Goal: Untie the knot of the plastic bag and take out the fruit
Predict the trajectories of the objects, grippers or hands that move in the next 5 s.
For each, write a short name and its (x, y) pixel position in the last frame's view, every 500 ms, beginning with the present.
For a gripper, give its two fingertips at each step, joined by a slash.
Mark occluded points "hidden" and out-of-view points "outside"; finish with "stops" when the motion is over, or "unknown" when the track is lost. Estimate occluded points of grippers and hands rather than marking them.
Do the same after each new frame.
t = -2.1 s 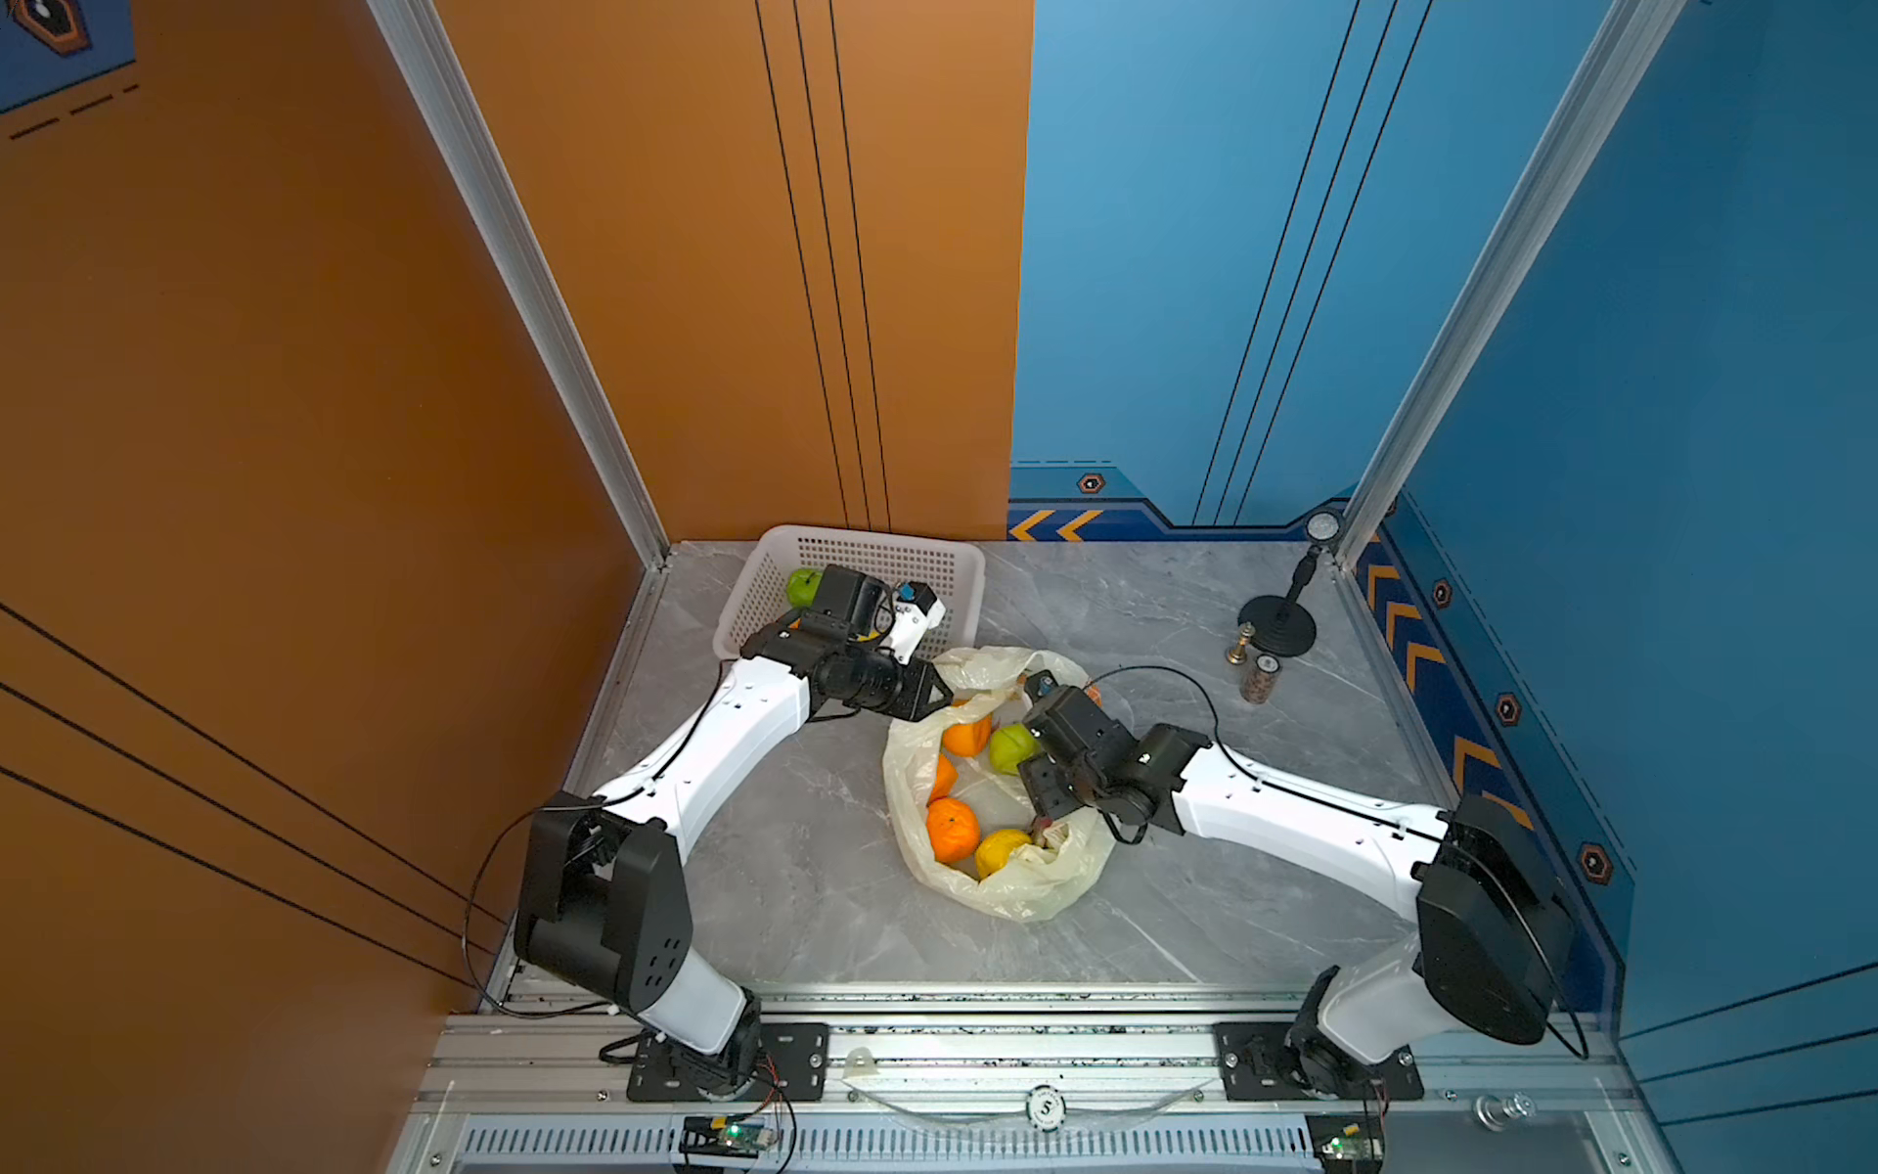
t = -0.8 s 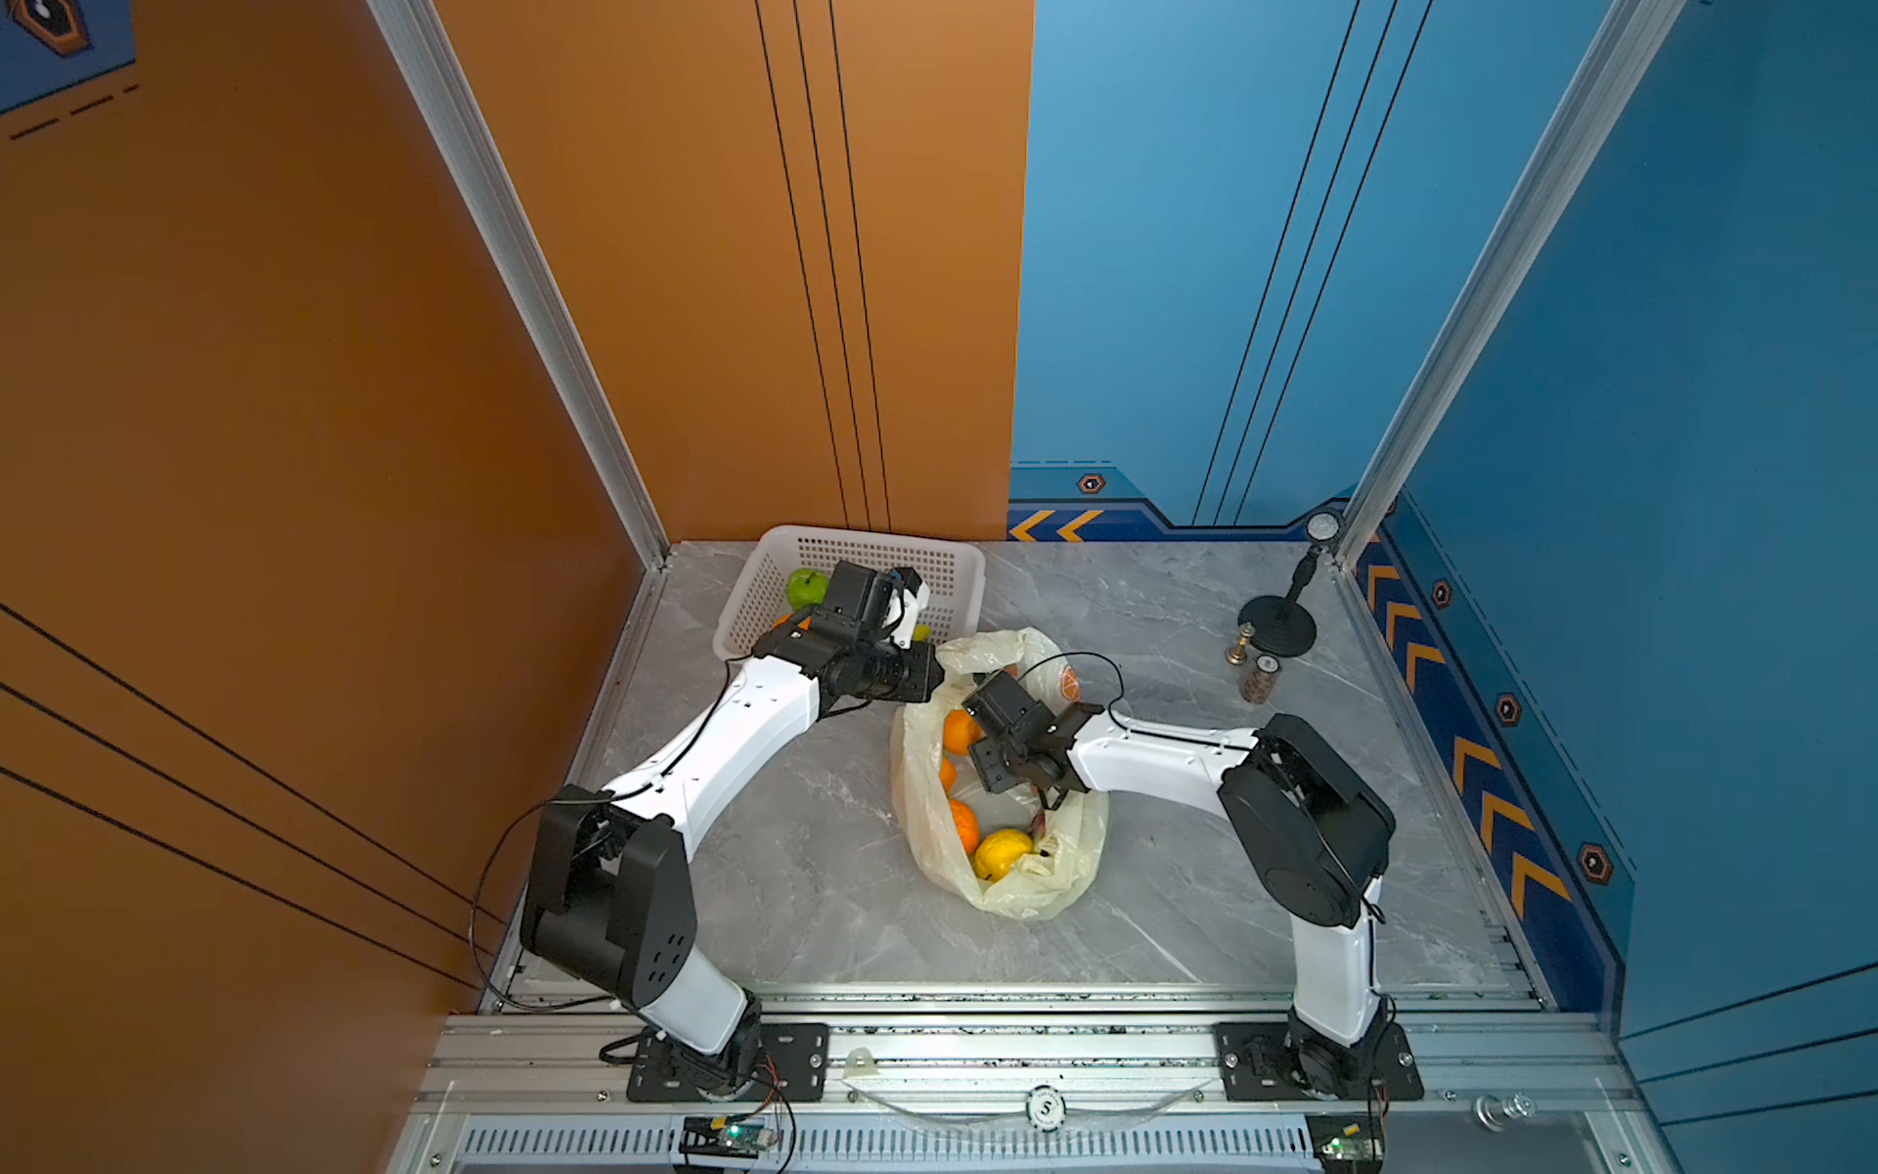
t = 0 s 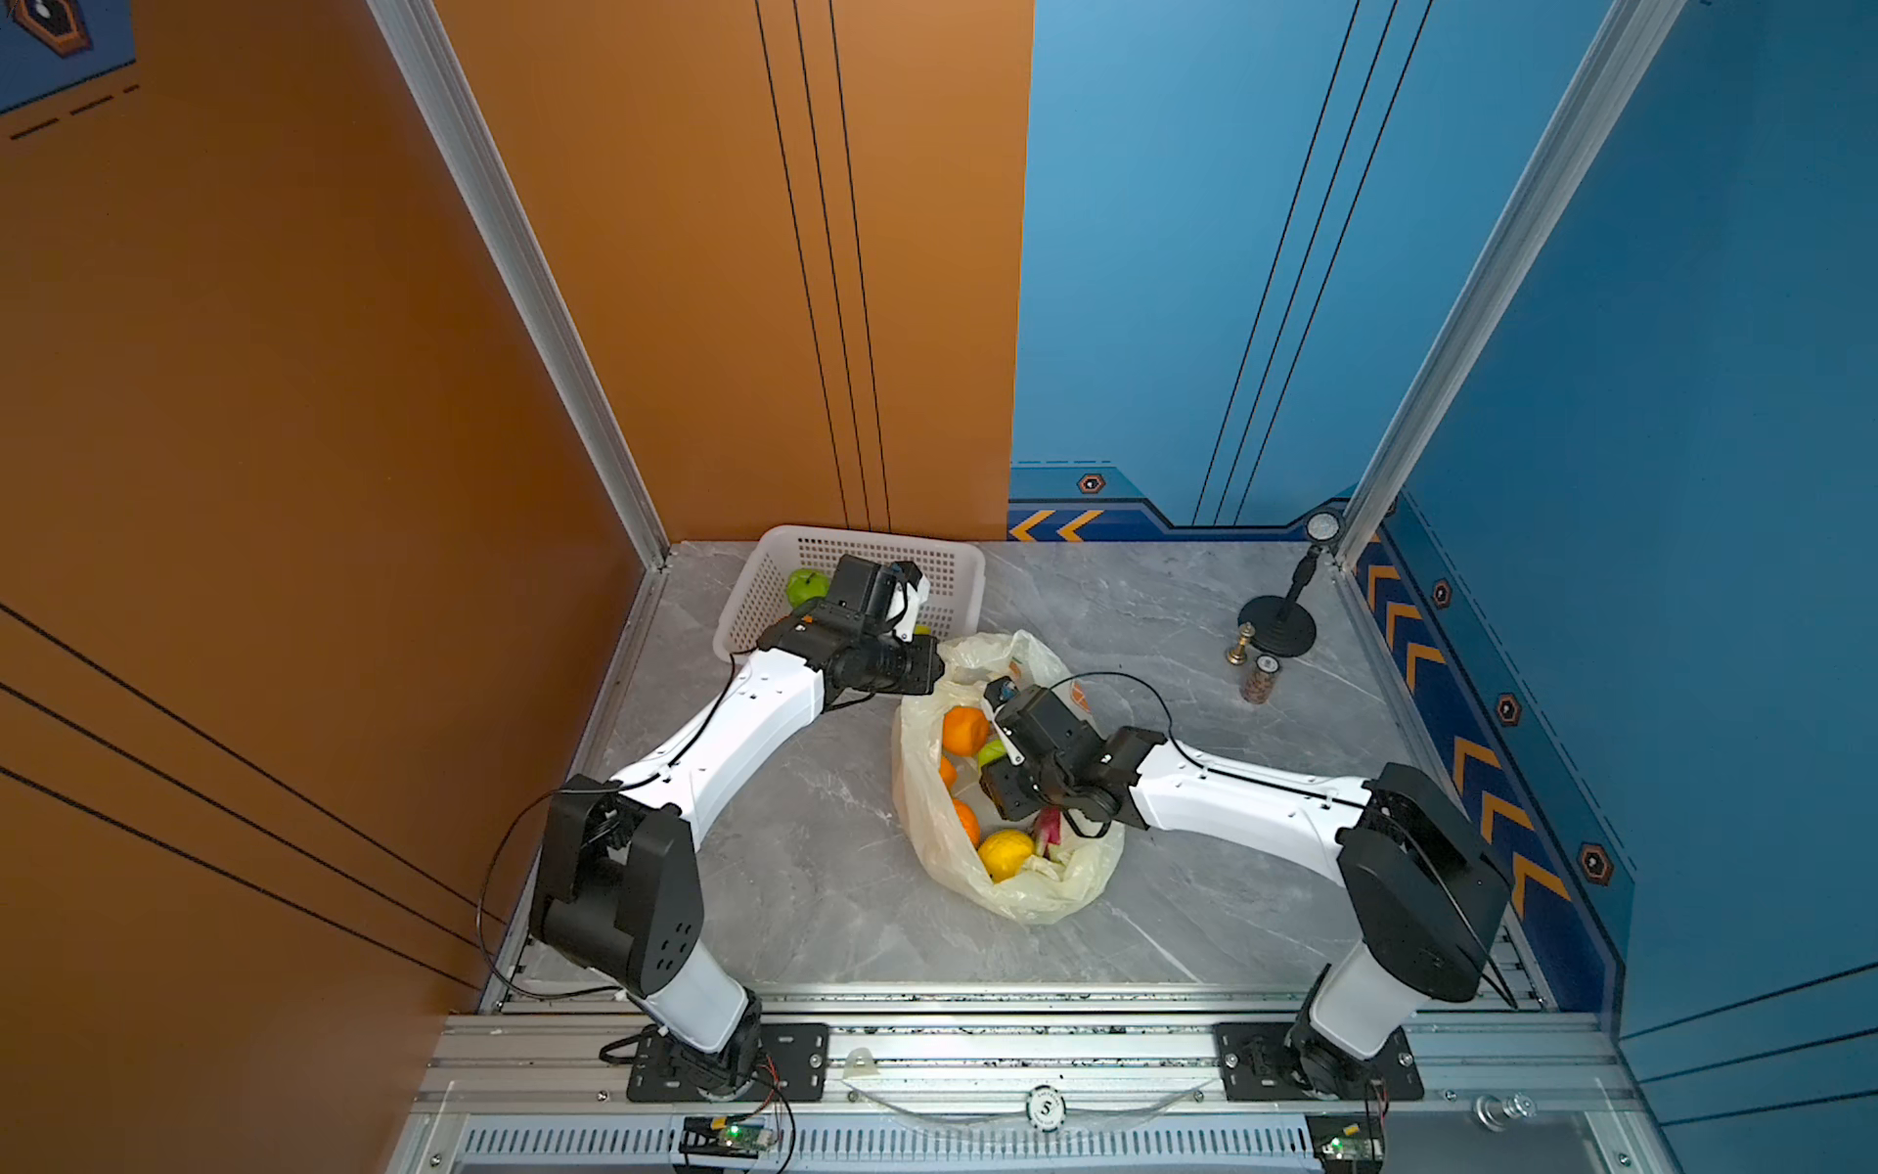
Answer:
green pear: (998, 760) (1002, 720) (1019, 667) (1019, 645) (1005, 652) (972, 632) (877, 549) hidden hidden hidden (872, 602)
robot's left gripper: (928, 668)/(942, 668) (919, 660)/(947, 663) (933, 648)/(971, 669) (989, 650)/(1024, 716) (992, 647)/(1022, 697) (974, 631)/(1008, 668) (857, 563)/(902, 569) (822, 575)/(861, 564) (846, 586)/(881, 575) (856, 595)/(891, 583) (843, 586)/(891, 569)
robot's right gripper: (985, 783)/(1021, 765) (977, 756)/(1012, 739) (998, 675)/(1030, 670) (997, 653)/(1022, 655) (964, 672)/(987, 671) (966, 653)/(1004, 654) (989, 641)/(1037, 642) (991, 655)/(1046, 655) (989, 668)/(1047, 665) stops

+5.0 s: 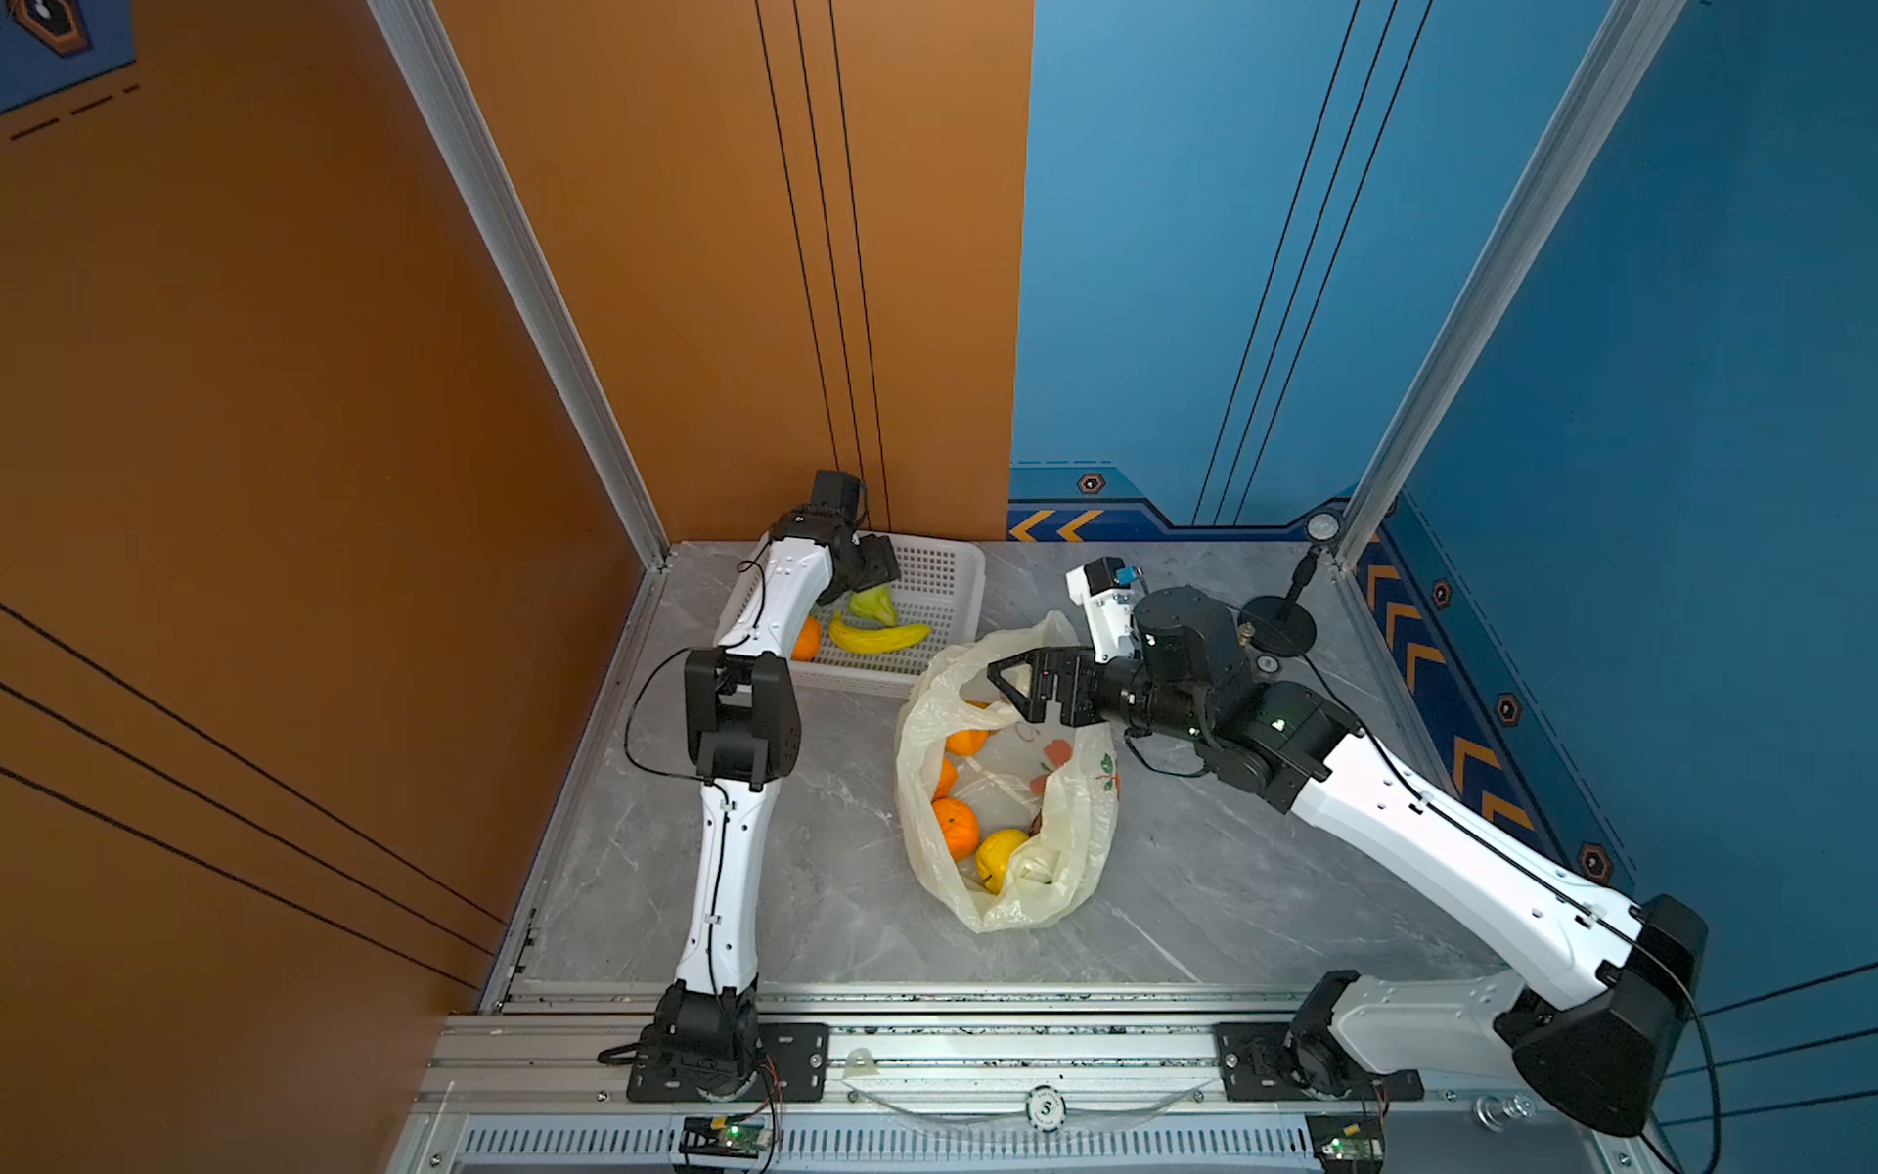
orange: (968, 734) (968, 734) (968, 734) (968, 734) (959, 725) hidden hidden hidden (965, 733) (1002, 684) (1040, 635)
robot's left gripper: (843, 586)/(891, 569) (852, 545)/(909, 530) (889, 632)/(955, 643) (921, 695)/(943, 701) (905, 672)/(907, 672) (894, 676)/(895, 676) (892, 678)/(894, 678) (898, 678)/(900, 678) (900, 679)/(902, 679) (899, 680)/(903, 680) (904, 669)/(932, 673)
robot's right gripper: (991, 671)/(1052, 666) (989, 690)/(1045, 680) (961, 751)/(1004, 734) (968, 769)/(1012, 753) (944, 750)/(997, 741) (926, 713)/(986, 712) (935, 715)/(979, 718) (936, 716)/(974, 717) (941, 734)/(977, 732) (939, 701)/(972, 696) (1011, 624)/(1041, 626)

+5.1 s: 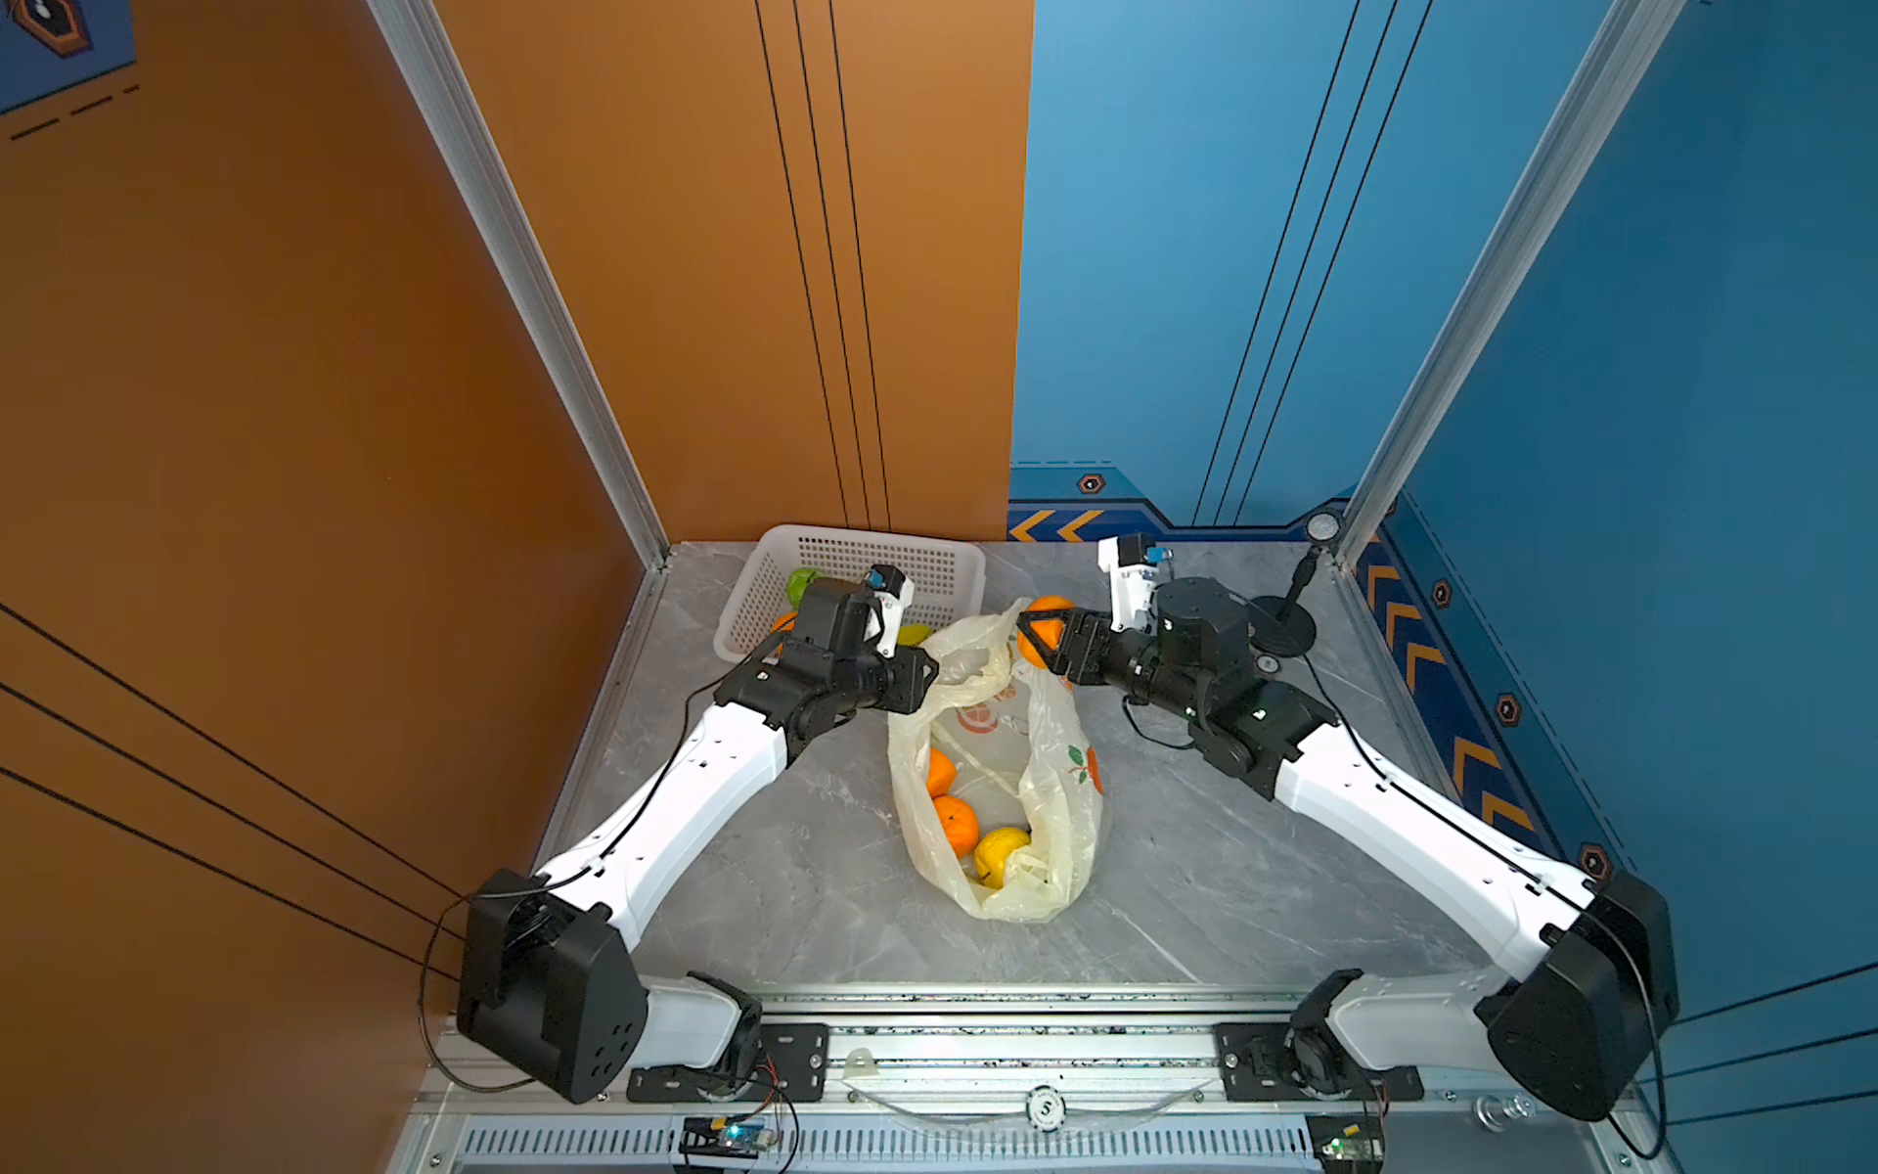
orange: (1045, 628) (1031, 635) (1008, 635) (985, 612) (900, 580) hidden (833, 637) (839, 643) (841, 643) (842, 643) hidden
robot's left gripper: (908, 664)/(936, 669) (955, 625)/(1005, 676) (990, 624)/(1028, 683) (987, 622)/(1018, 660) (881, 580)/(922, 592) (817, 610)/(858, 607) (816, 637)/(855, 635) (822, 649)/(860, 649) (815, 647)/(868, 648) (814, 608)/(874, 604) (865, 699)/(922, 710)
robot's right gripper: (1021, 620)/(1051, 623) (1012, 620)/(1036, 625) (982, 638)/(1003, 643) (974, 636)/(1005, 644) (983, 623)/(1022, 631) (980, 639)/(1027, 644) (983, 646)/(1033, 651) (989, 646)/(1040, 650) (993, 645)/(1045, 647) (960, 700)/(1007, 684) (932, 756)/(970, 738)

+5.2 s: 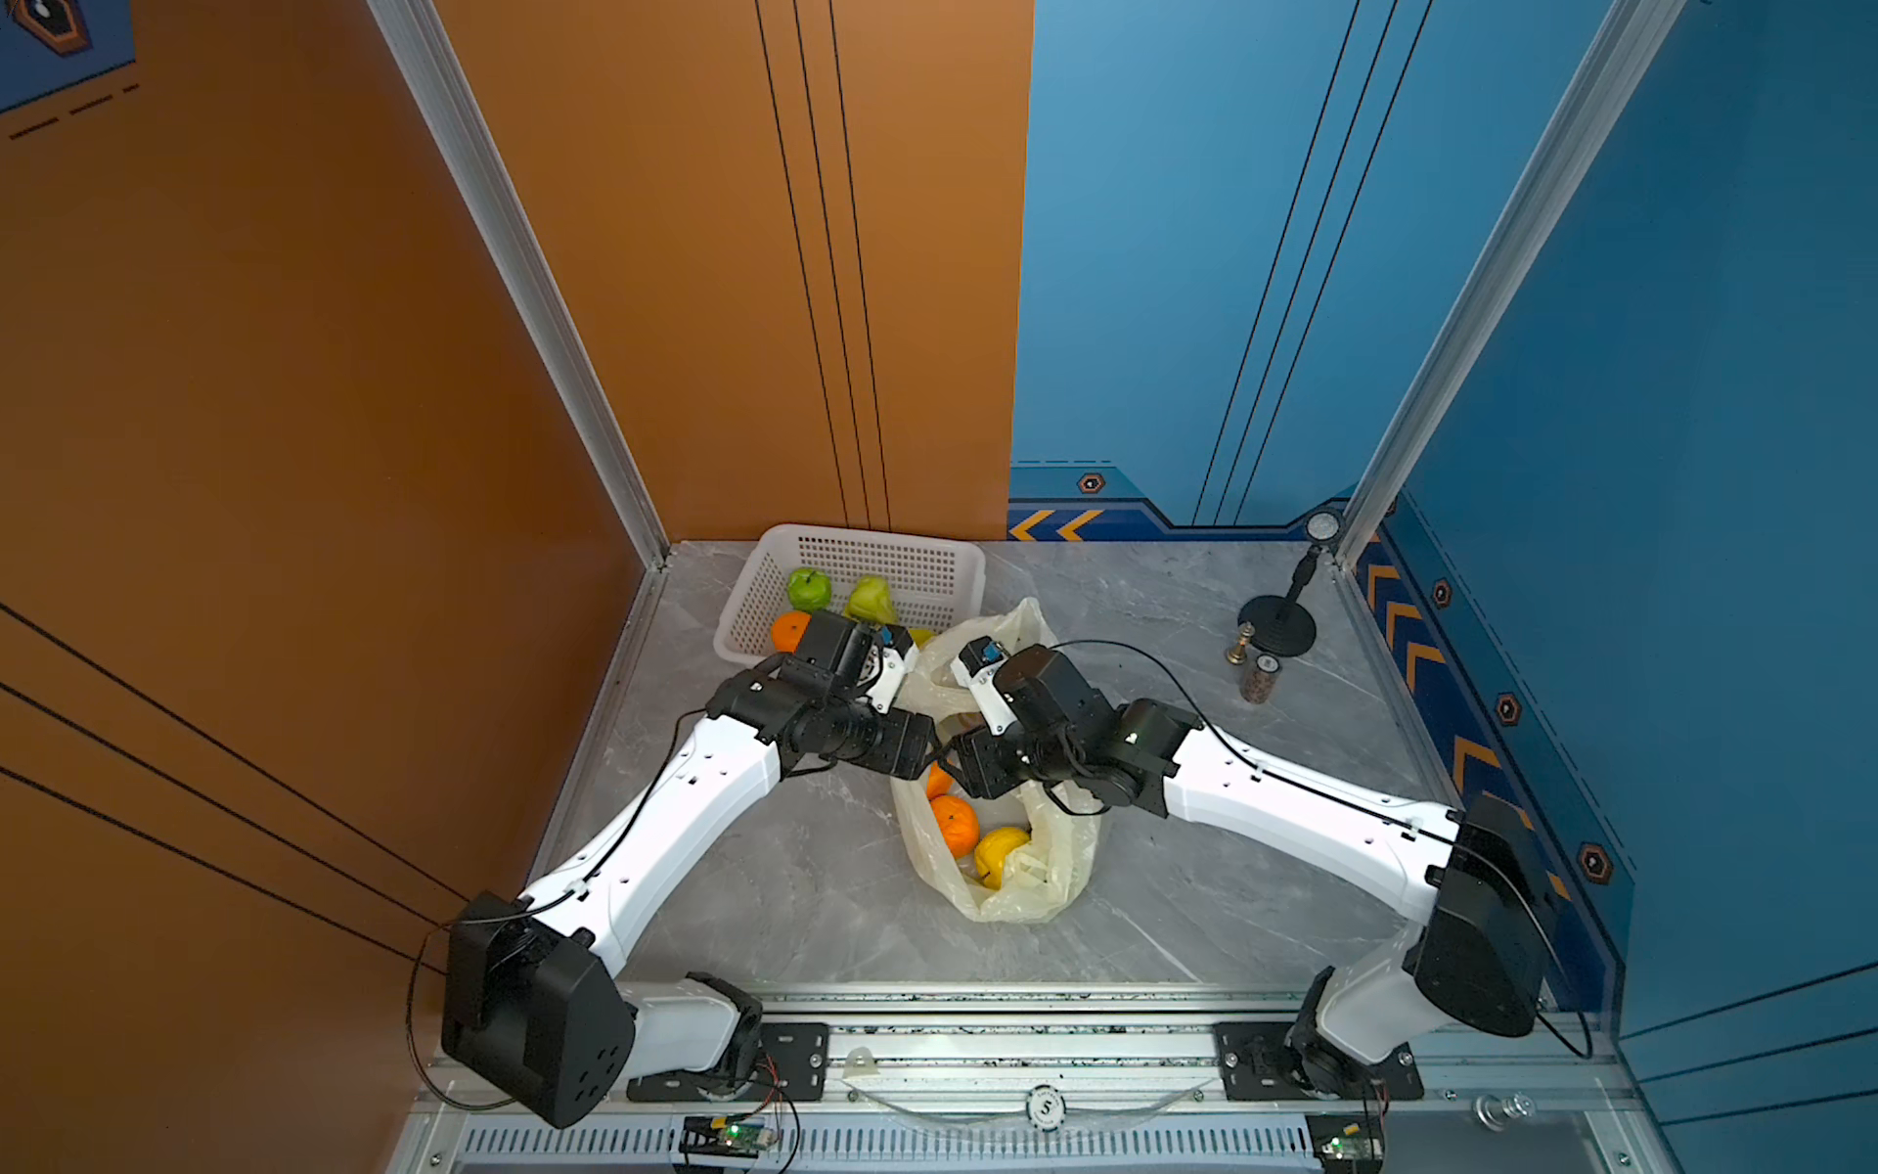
orange: (936, 775) (932, 774) (923, 772) (920, 776) (930, 776) (943, 773) (958, 741) (991, 668) (1000, 655) (999, 664) (956, 616)
robot's left gripper: (883, 736)/(936, 750) (859, 764)/(879, 766) (846, 781)/(863, 781) (849, 780)/(863, 780) (851, 782)/(864, 782) (854, 769)/(867, 770) (848, 758)/(873, 759) (859, 695)/(904, 712) (954, 647)/(998, 724) (991, 647)/(1012, 690) (966, 618)/(992, 650)
robot's right gripper: (940, 761)/(975, 744) (943, 791)/(981, 771) (905, 784)/(961, 757) (904, 789)/(948, 768) (915, 782)/(954, 764) (930, 784)/(967, 766) (931, 762)/(964, 746) (985, 663)/(1013, 664) (986, 655)/(1009, 661) (976, 672)/(998, 676) (983, 651)/(1018, 657)

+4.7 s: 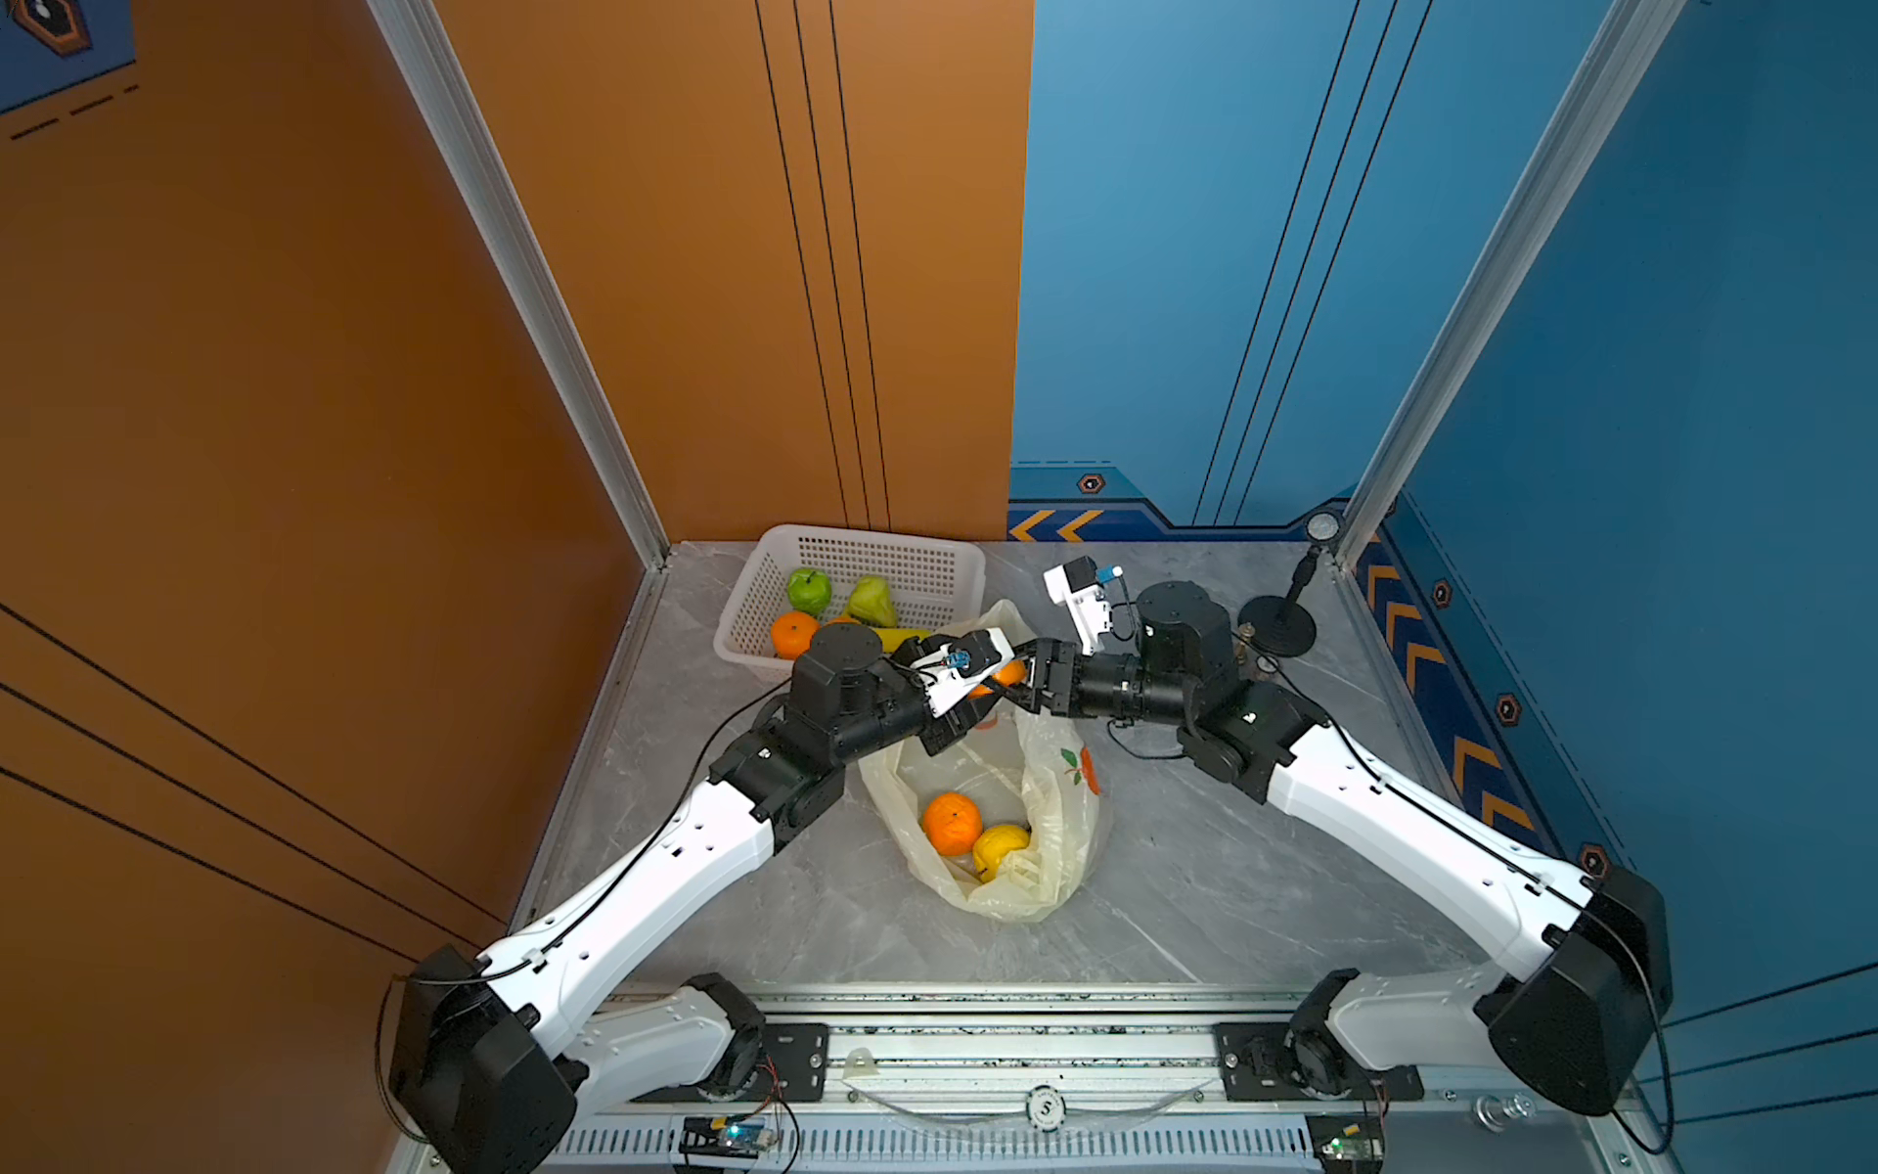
orange: (998, 669) (929, 581) (836, 575) (867, 617) (890, 647) stops
robot's left gripper: (992, 648)/(1012, 686) (921, 575)/(953, 595) (833, 589)/(864, 583) (871, 629)/(900, 623) (877, 658)/(920, 652) (862, 618)/(912, 611) (830, 678)/(882, 668) (862, 807)/(906, 801) (882, 869)/(914, 866) (882, 861)/(909, 858) (870, 851)/(905, 846)
robot's right gripper: (973, 670)/(1000, 675) (992, 640)/(1030, 646) (982, 635)/(1028, 643) (960, 653)/(1011, 663) (958, 659)/(1012, 667) (960, 670)/(1014, 672) (931, 753)/(976, 736) (943, 806)/(983, 784) (956, 834)/(999, 807) (935, 837)/(982, 807) (932, 828)/(967, 806)

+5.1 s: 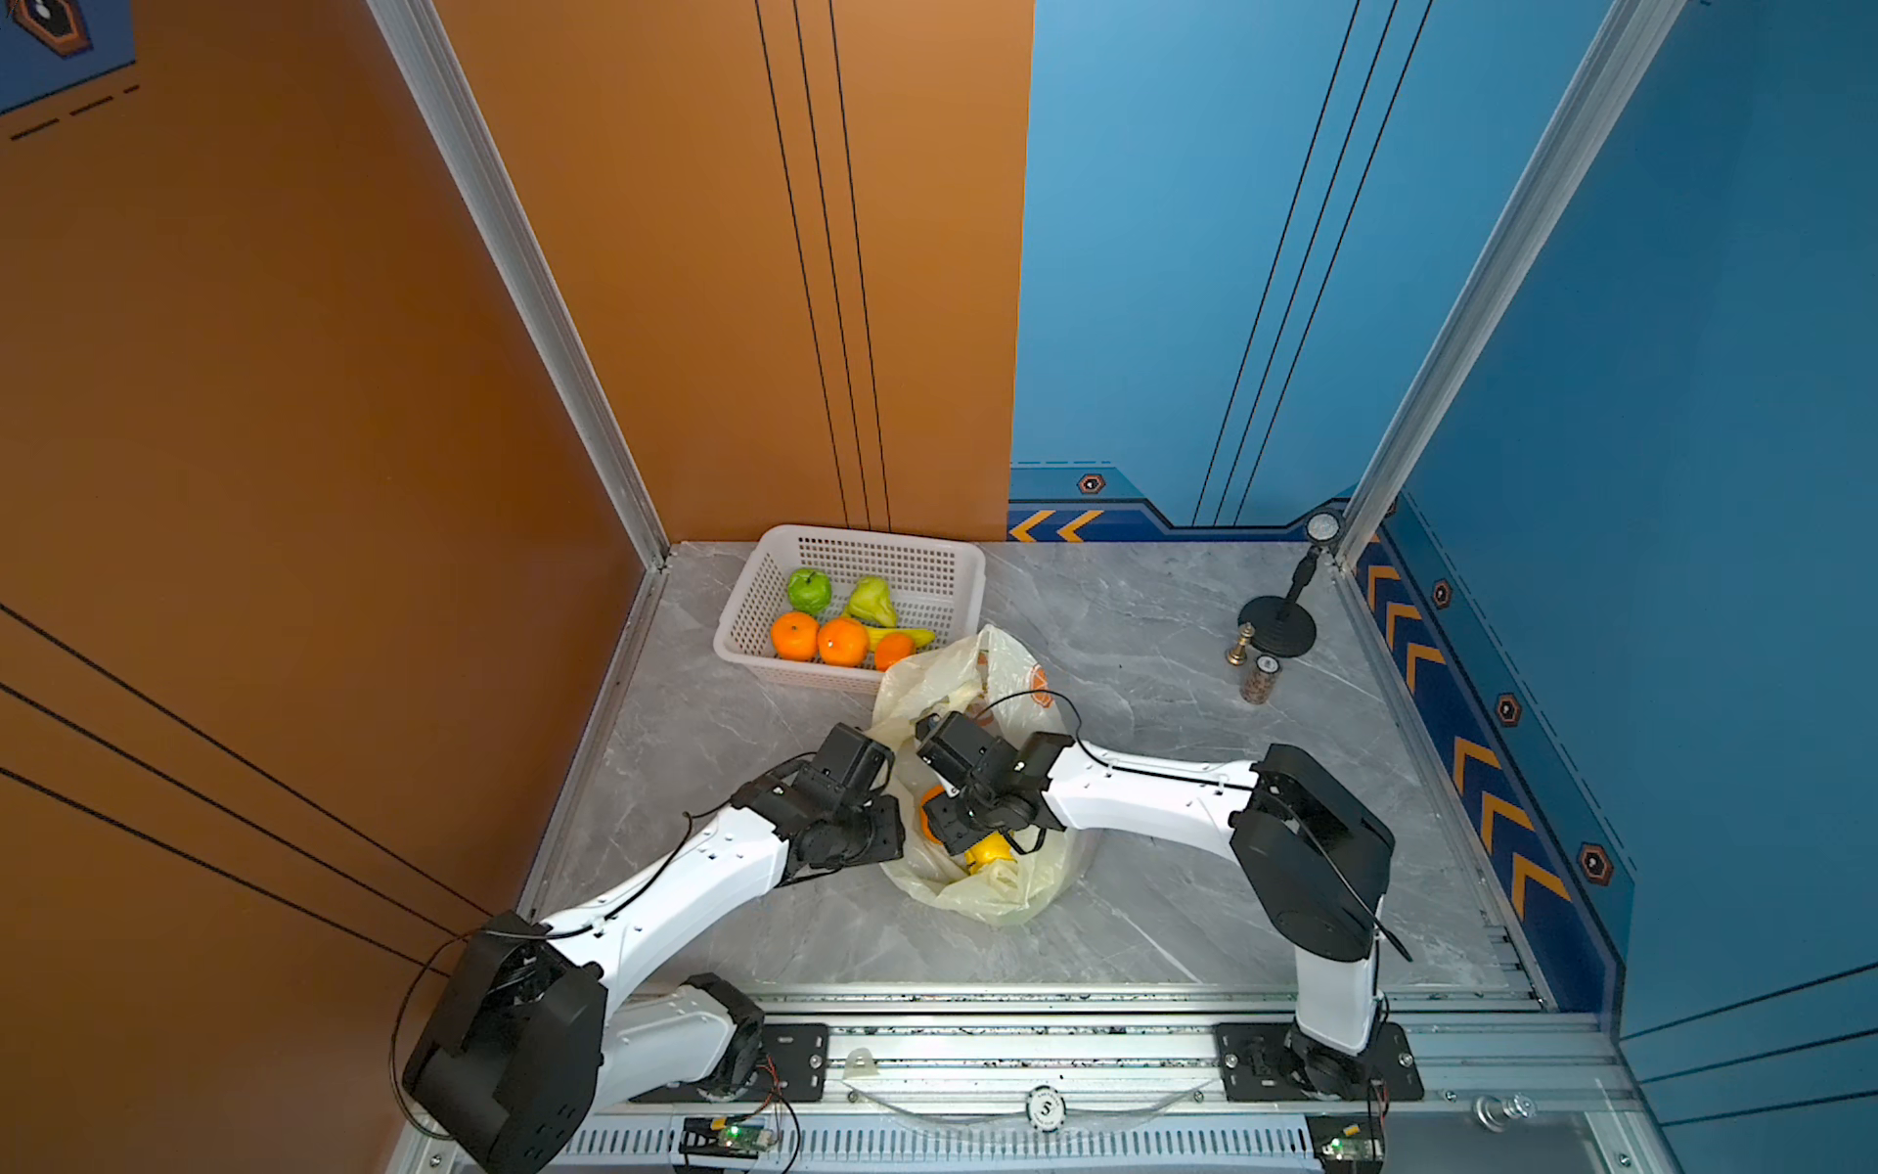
orange: (942, 816) (949, 799) (943, 762) (950, 712) (963, 693) (971, 686) (969, 699) (938, 655) (832, 587) hidden (830, 610)
robot's left gripper: (866, 839)/(902, 834) (868, 783)/(899, 776) (871, 782)/(903, 776) (860, 736)/(901, 738) (915, 698)/(956, 747) (943, 672)/(981, 734) (946, 672)/(978, 731) (931, 653)/(962, 694) (803, 569)/(846, 575) (790, 595)/(828, 586) (809, 617)/(849, 604)
robot's right gripper: (935, 827)/(969, 805) (943, 815)/(977, 794) (932, 779)/(966, 764) (947, 713)/(976, 709) (968, 676)/(992, 679) (963, 691)/(986, 693) (961, 711)/(984, 711) (952, 714)/(989, 712) (960, 689)/(1008, 688) stops

